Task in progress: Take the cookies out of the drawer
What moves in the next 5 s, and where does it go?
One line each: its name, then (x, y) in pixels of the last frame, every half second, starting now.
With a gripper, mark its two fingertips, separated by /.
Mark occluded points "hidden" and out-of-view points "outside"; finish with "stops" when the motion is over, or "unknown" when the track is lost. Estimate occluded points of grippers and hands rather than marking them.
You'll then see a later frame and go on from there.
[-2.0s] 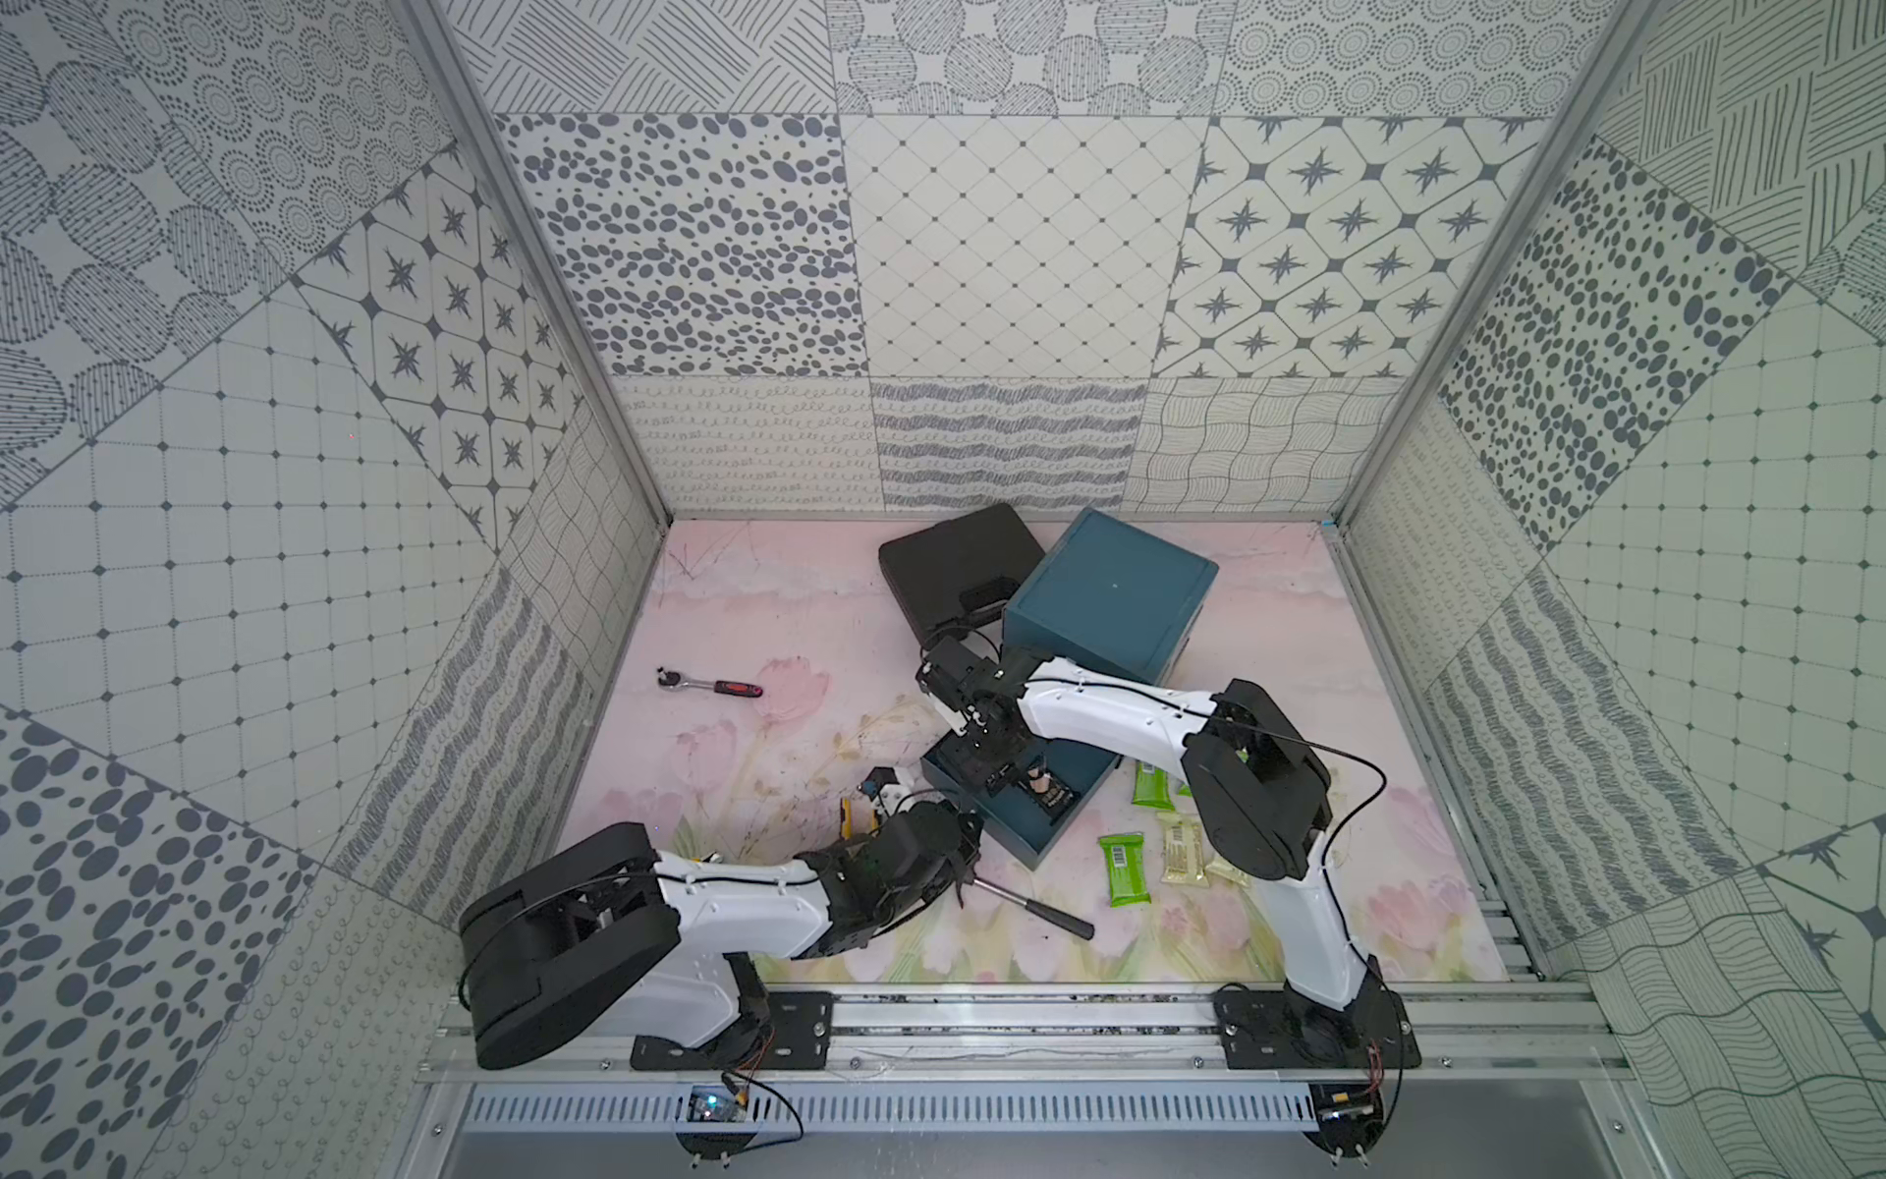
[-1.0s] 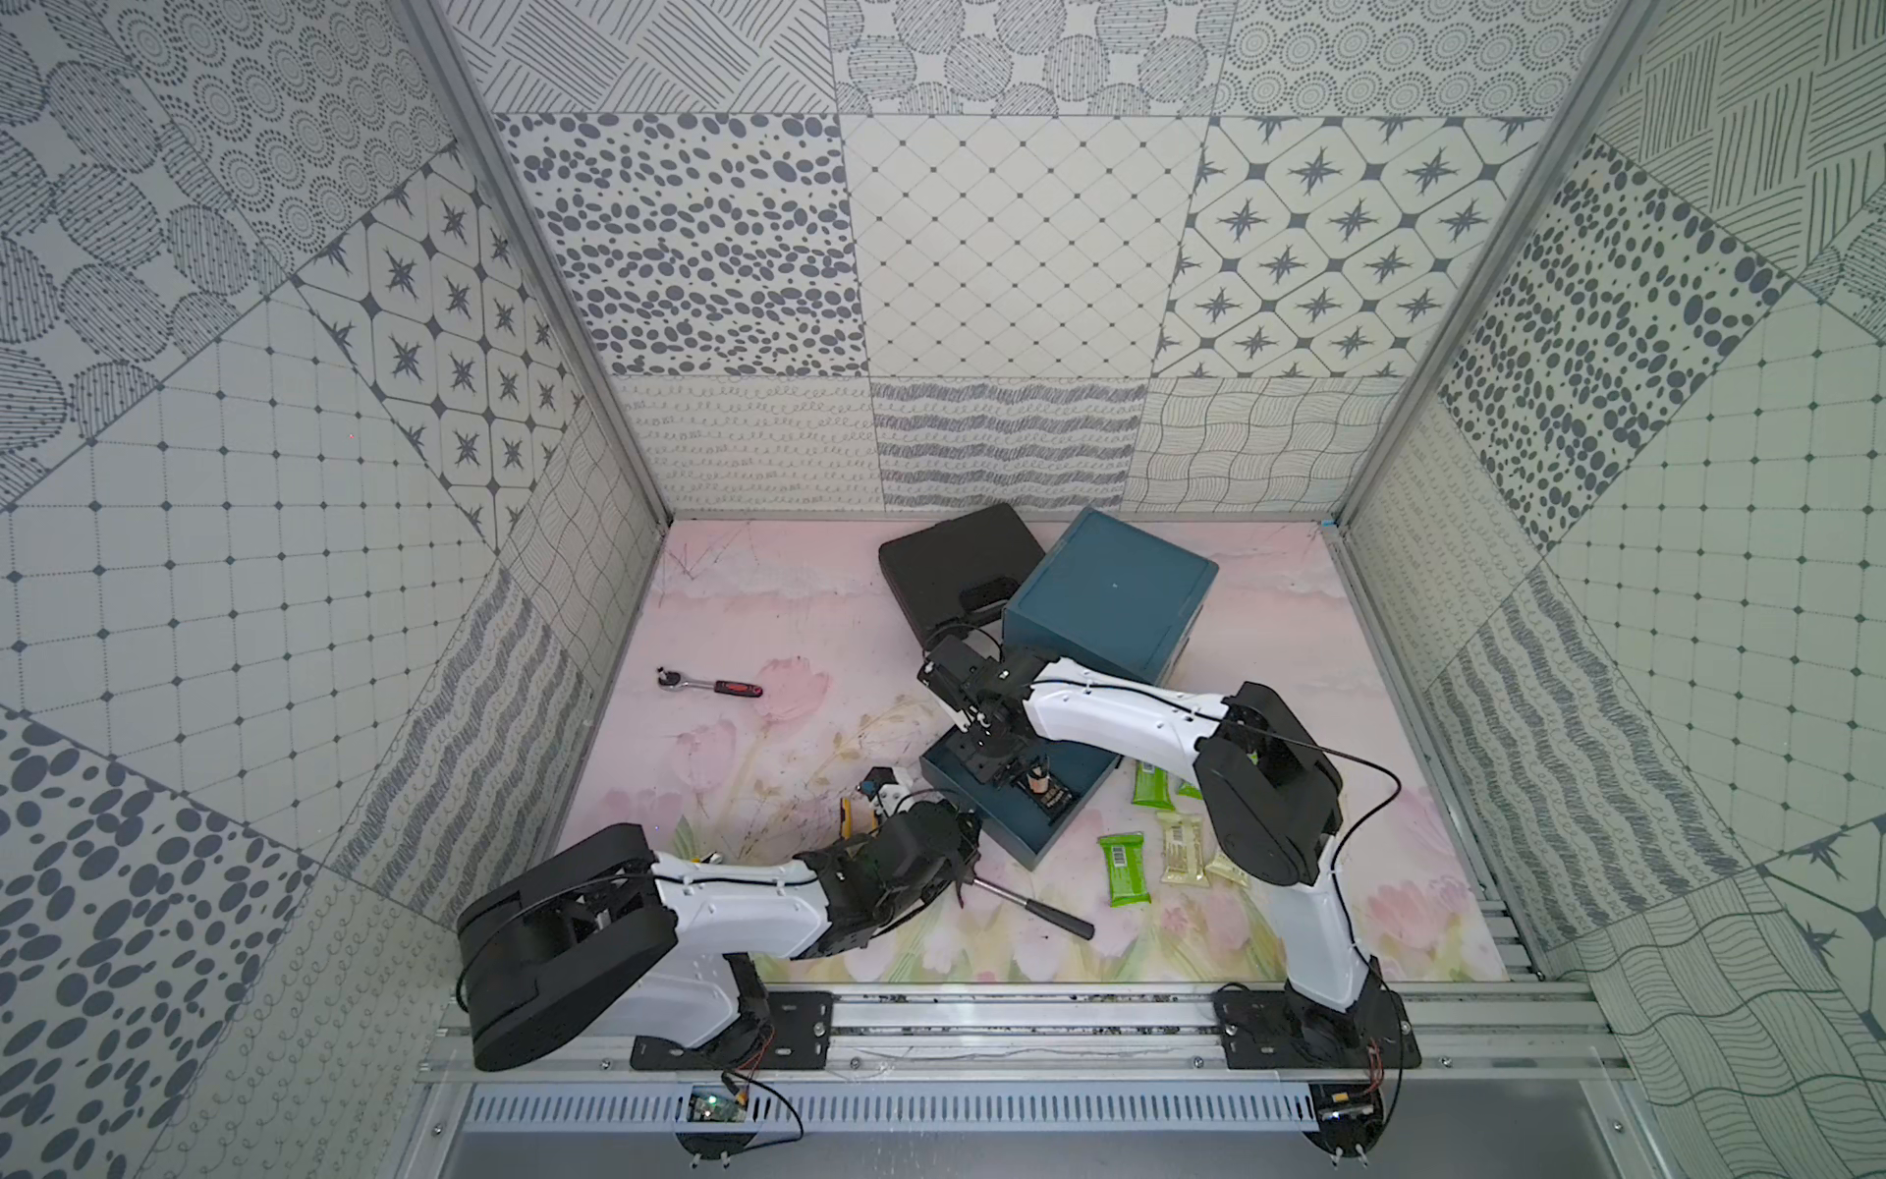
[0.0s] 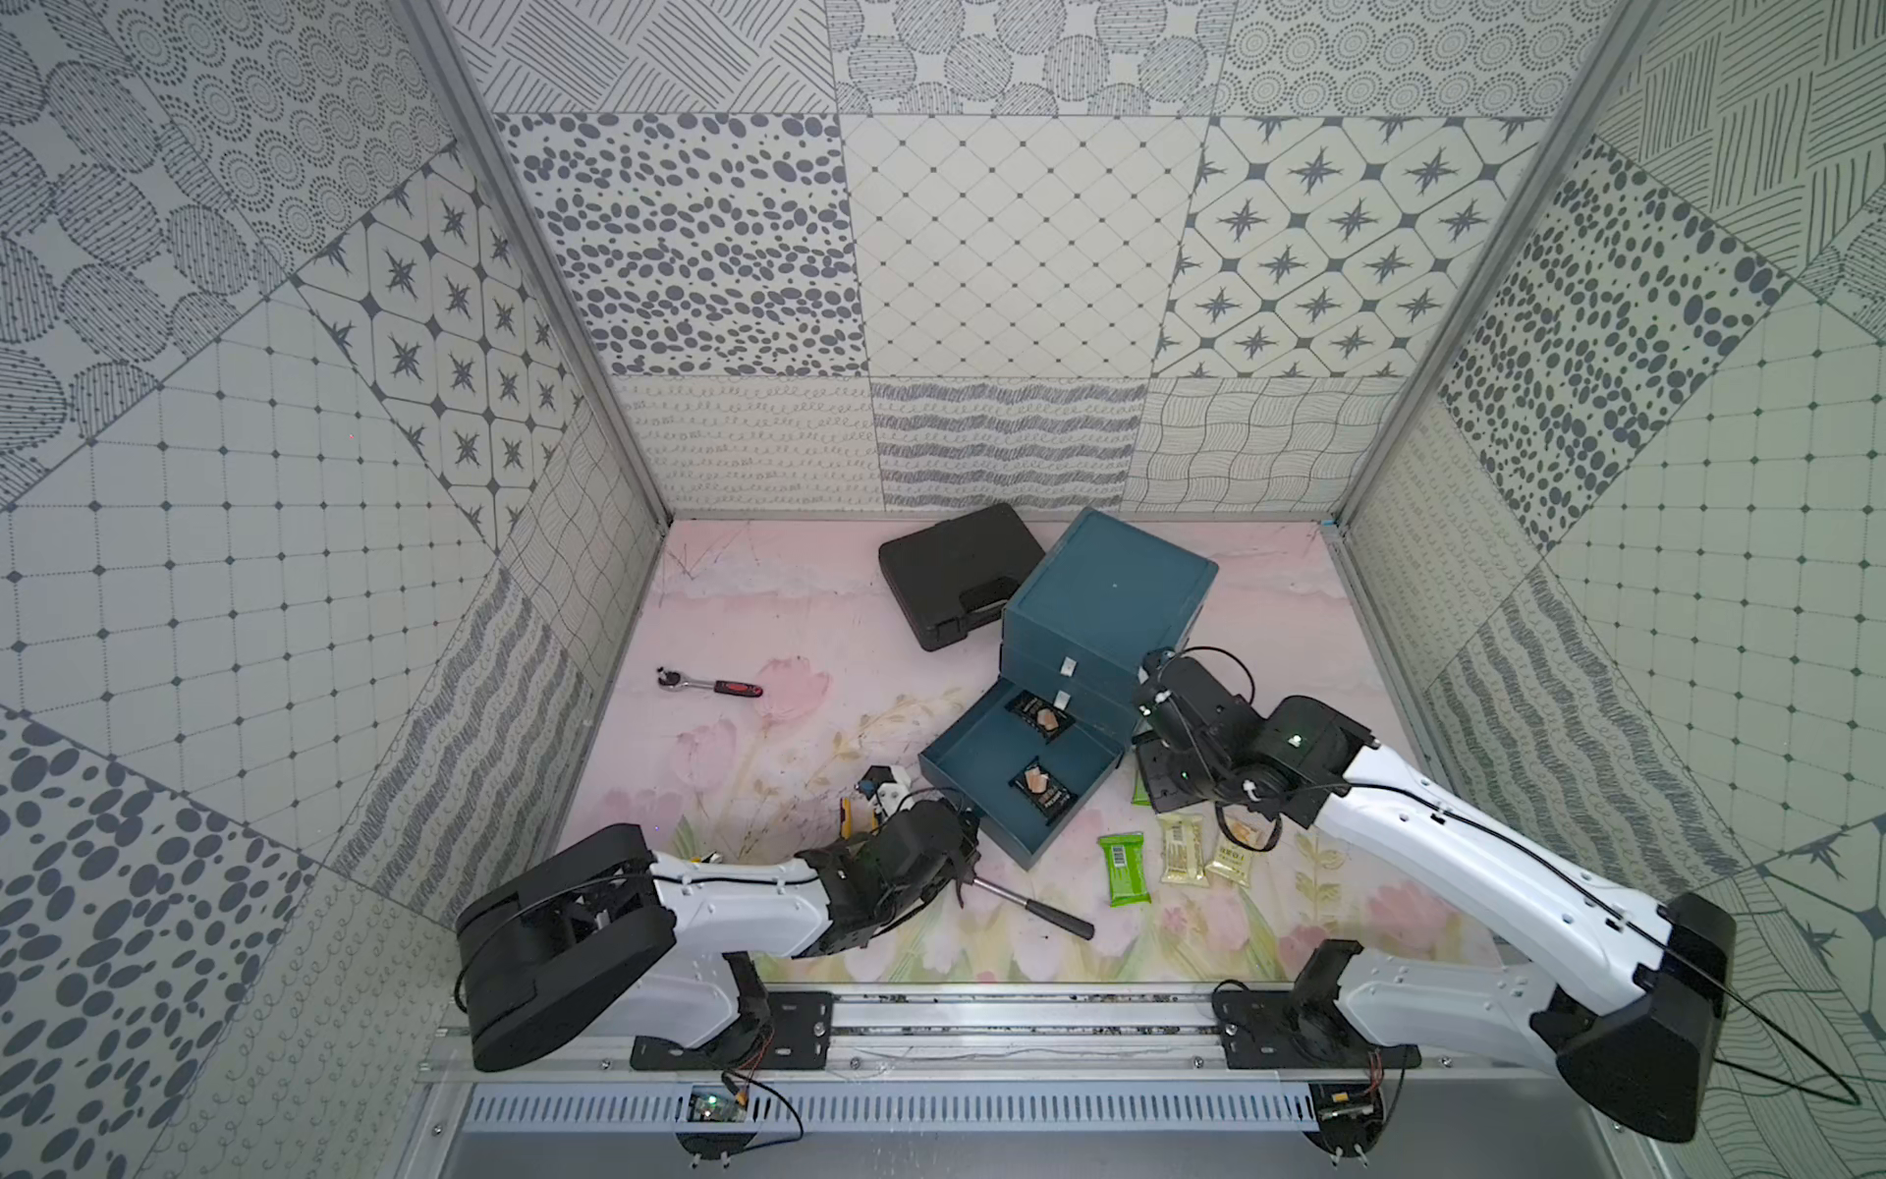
right gripper: (1152, 799)/(1167, 793) (1200, 789)/(1219, 788) (1247, 780)/(1270, 782) (1284, 750)/(1304, 745) (1156, 756)/(1176, 736) (1046, 802)/(1074, 784) (1028, 808)/(1056, 790) (1033, 805)/(1050, 792) (1032, 800)/(1047, 788) (1057, 770)/(1072, 761) (1207, 746)/(1222, 743)

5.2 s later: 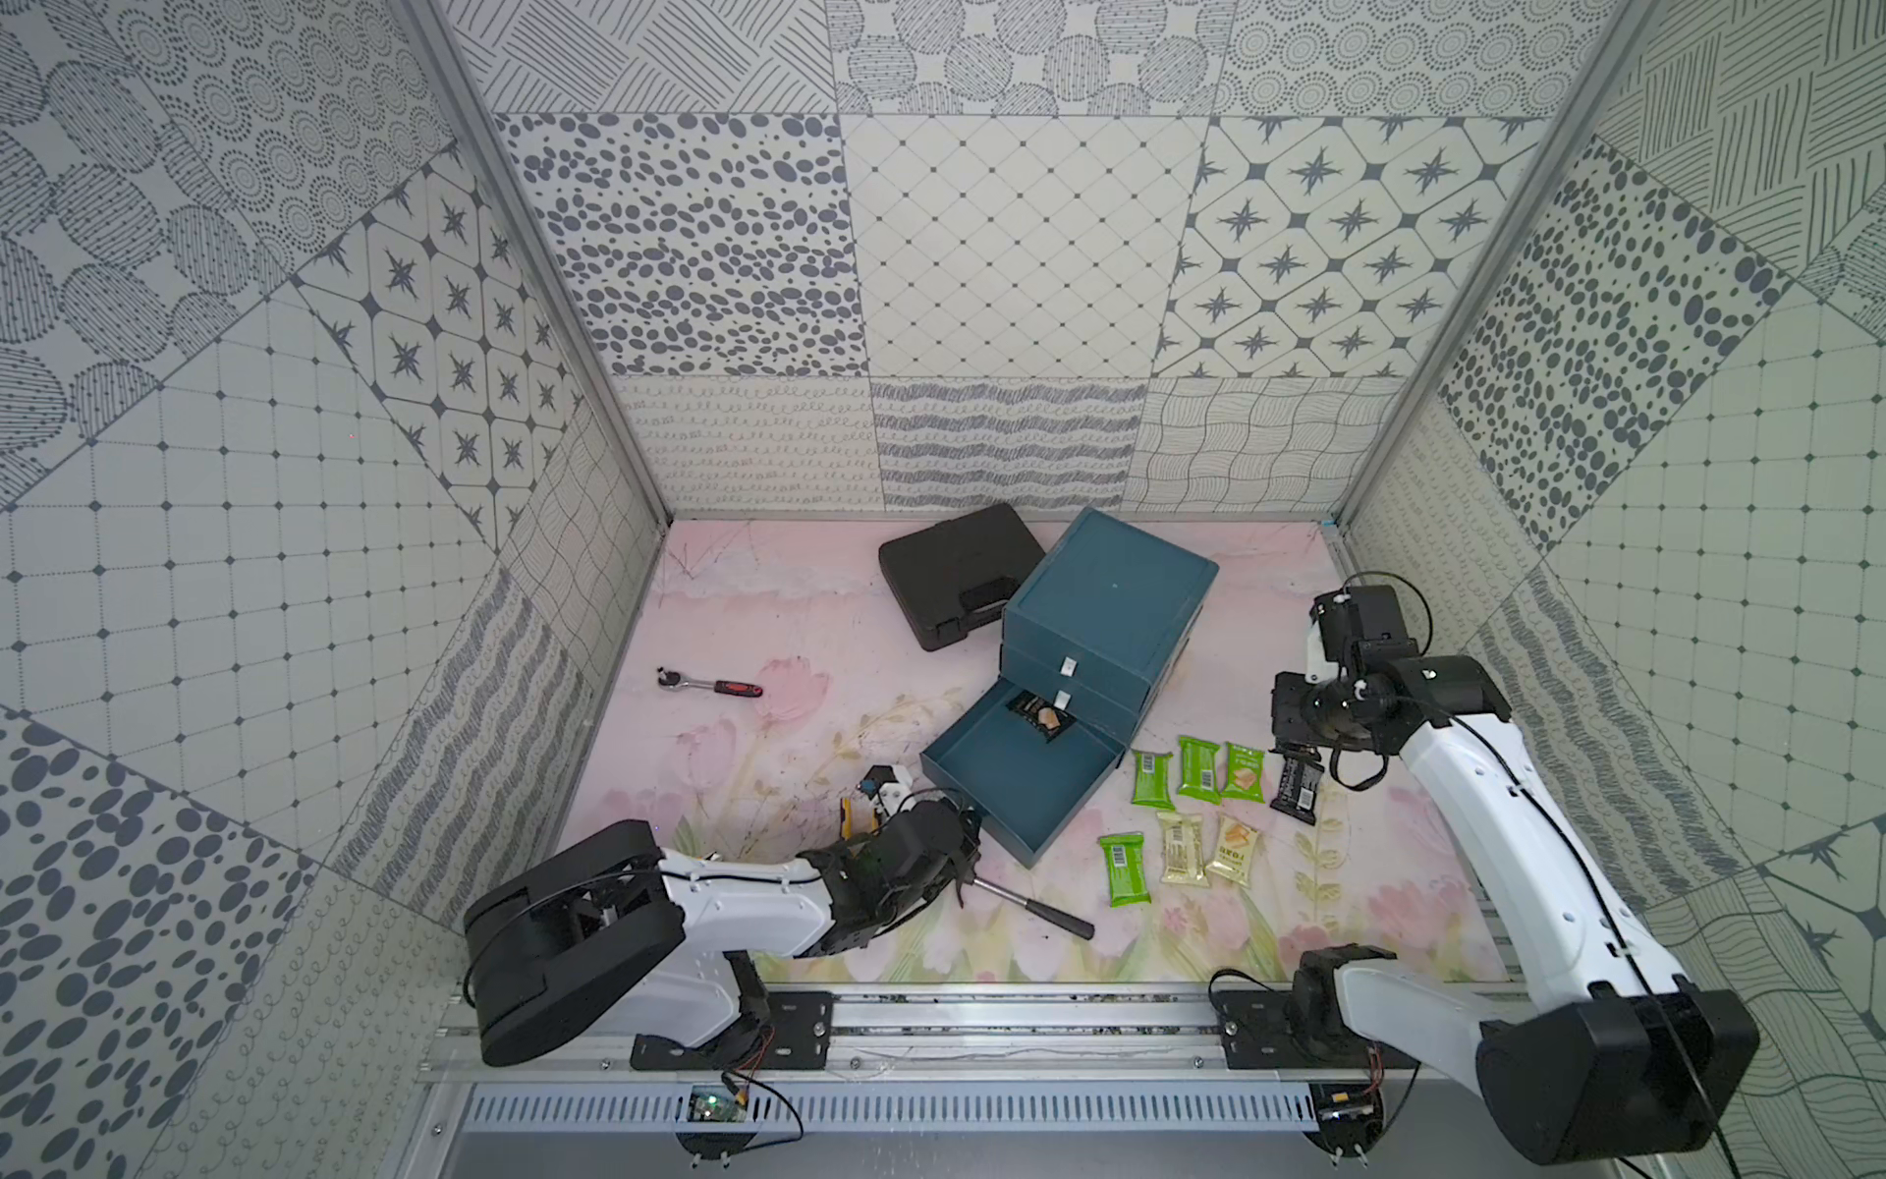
black cookie packet: hidden (1297, 732) (1261, 704) (1261, 704) hidden (1261, 704) stops
right gripper: (1279, 737)/(1294, 737) (1288, 727)/(1305, 730) (1252, 702)/(1273, 704) (1244, 669)/(1273, 678) (1111, 716)/(1138, 712) (1002, 781)/(1028, 769) (996, 772)/(1023, 758) stops

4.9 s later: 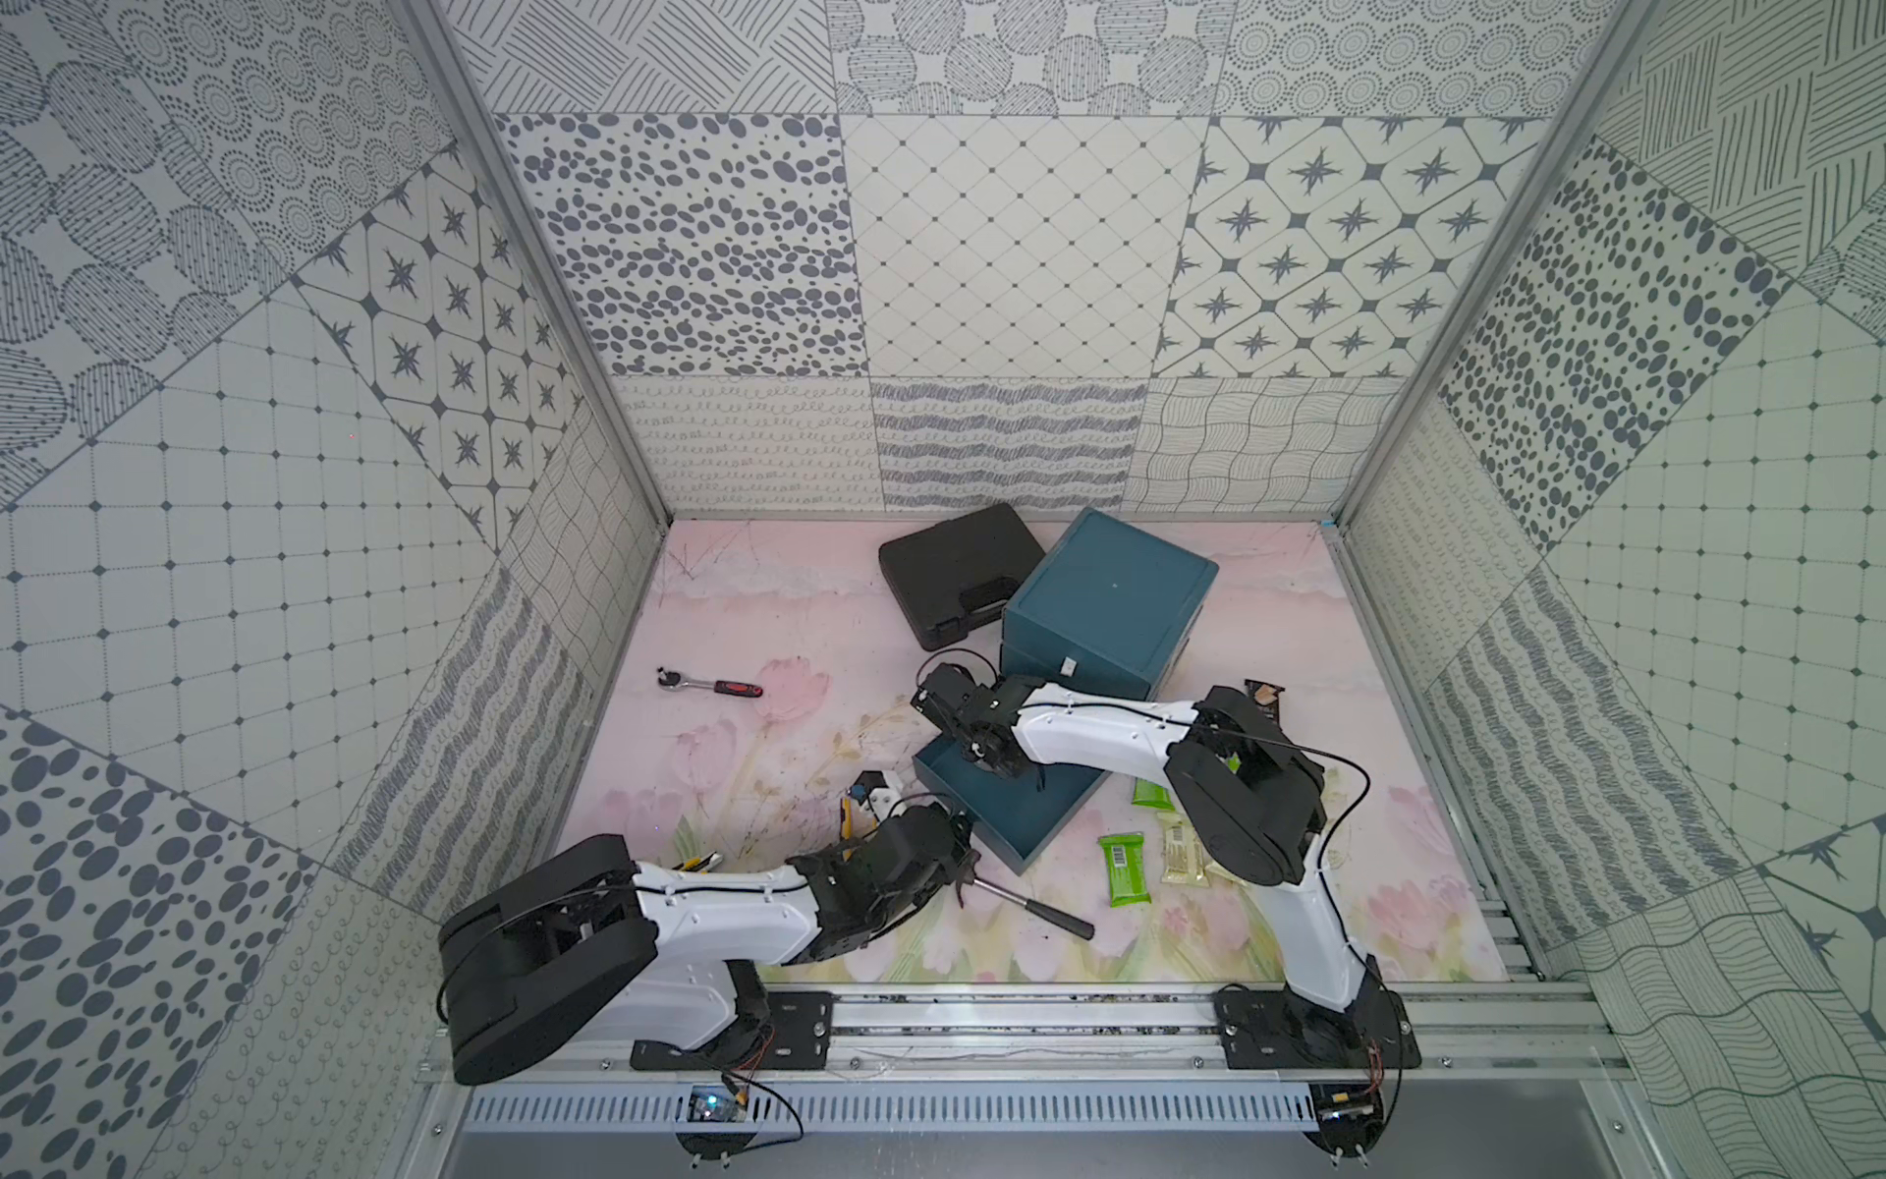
right gripper: (990, 766)/(1011, 758) (990, 766)/(1011, 758) (988, 771)/(1010, 761) (984, 791)/(1008, 775) (996, 794)/(1023, 777) (996, 801)/(1023, 784) (1002, 802)/(1017, 790) (999, 802)/(1014, 790) (1023, 784)/(1037, 775) (1170, 731)/(1185, 728) (1236, 715)/(1250, 715)

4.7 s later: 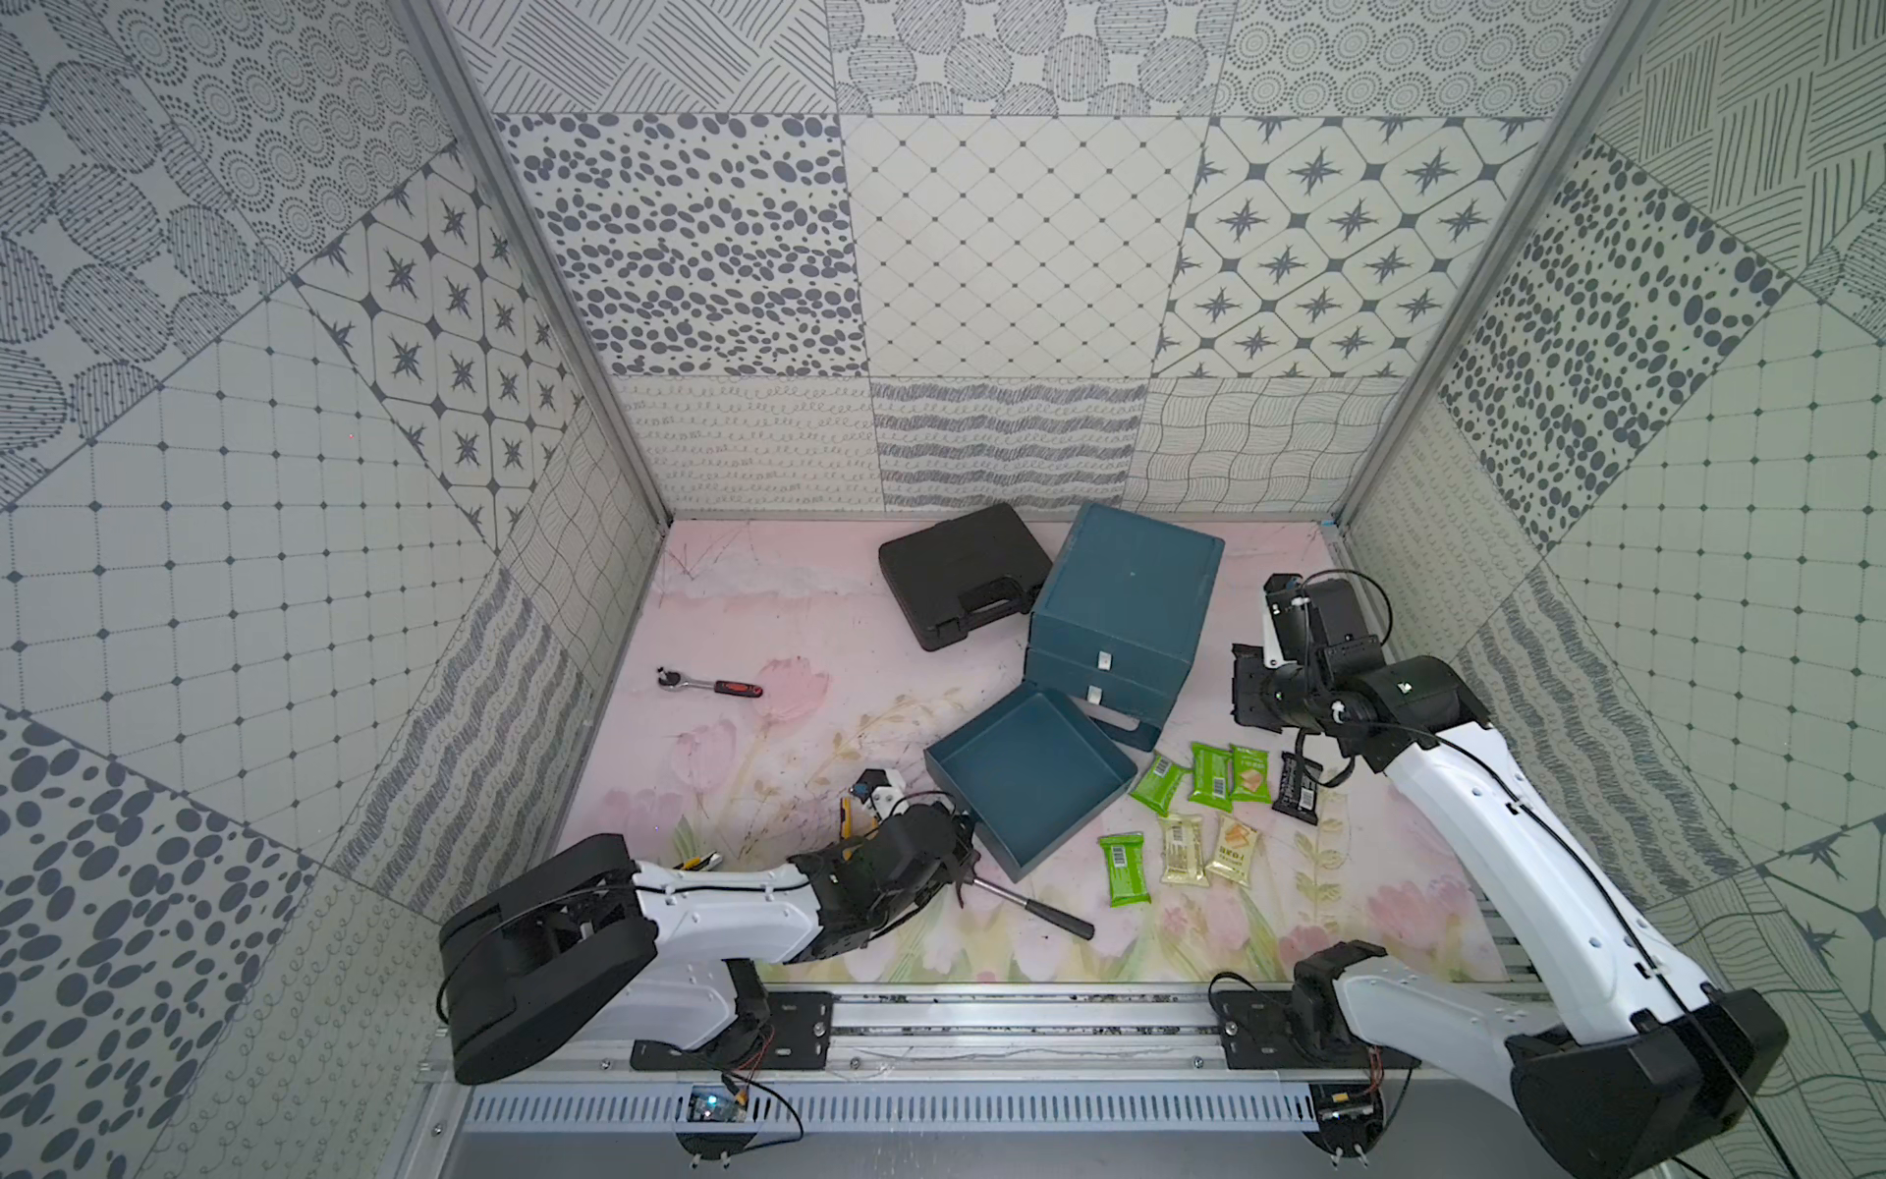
teal drawer: (1031, 772) (1031, 772) (1031, 772) (1031, 772) (1031, 772) (1031, 772) (1029, 771) (1022, 764) (1023, 750) (1043, 728) (1065, 705)
left gripper: (964, 814)/(972, 822) (965, 814)/(974, 822) (967, 814)/(975, 822) (967, 814)/(975, 822) (967, 814)/(975, 822) (965, 814)/(974, 822) (964, 814)/(972, 822) (965, 809)/(974, 817) (978, 793)/(987, 802) (1011, 766)/(1023, 775) (1043, 740)/(1054, 749)
right gripper: (1241, 716)/(1255, 716) (1231, 713)/(1246, 715) (1222, 710)/(1237, 713) (1208, 696)/(1234, 703) (1248, 617)/(1263, 597) (1220, 551)/(1233, 538) (1190, 546)/(1202, 537) (1180, 561)/(1192, 551) (1172, 576)/(1184, 564) stops

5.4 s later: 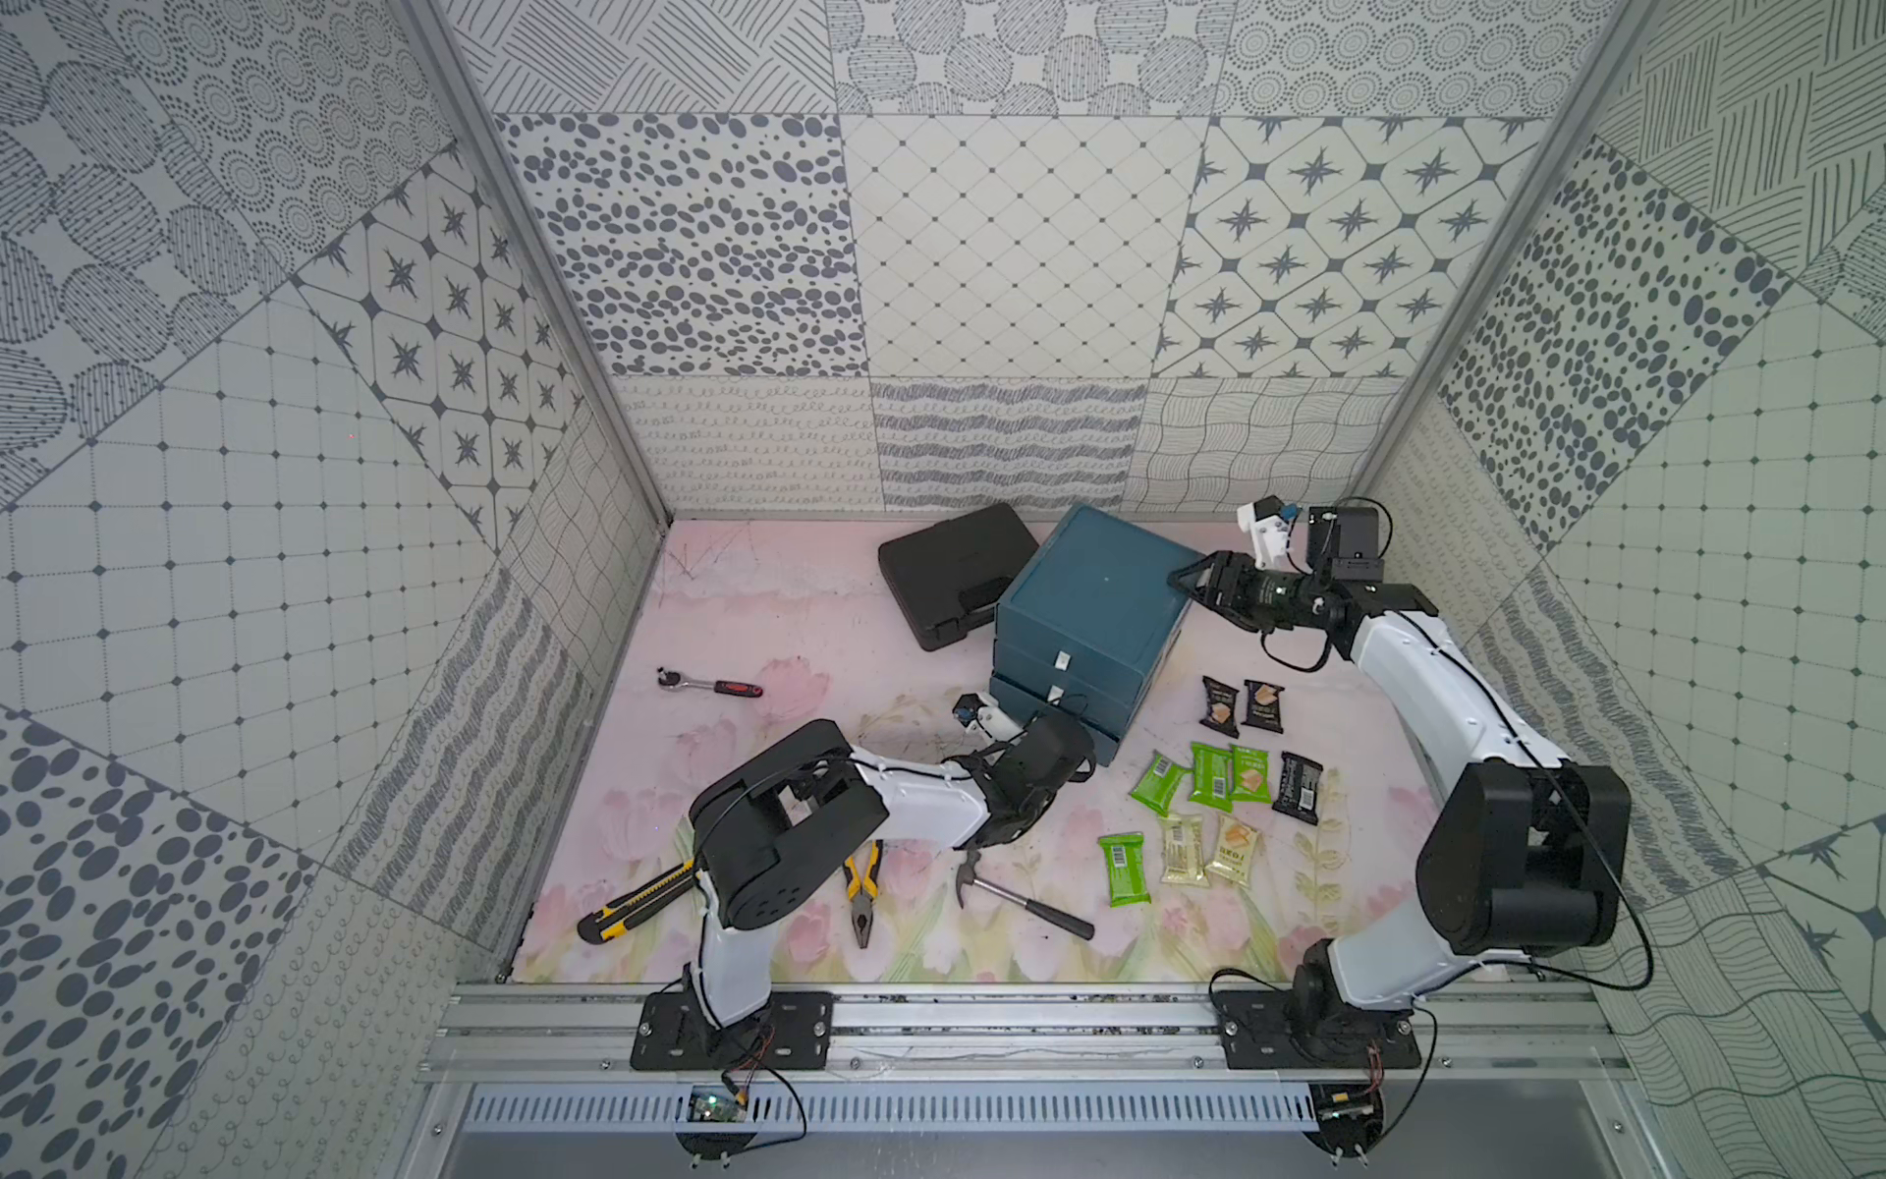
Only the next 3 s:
left gripper: (1058, 725)/(1070, 734) (1061, 713)/(1079, 722) (1037, 737)/(1064, 760) (925, 707)/(952, 731) (796, 687)/(825, 719) (799, 697)/(823, 716) (805, 704)/(828, 702)
right gripper: (1170, 578)/(1182, 569) (1170, 578)/(1182, 569) (1185, 578)/(1196, 566) (1261, 651)/(1264, 628) (1244, 716)/(1252, 684) (1222, 707)/(1233, 673) (1199, 702)/(1208, 666)

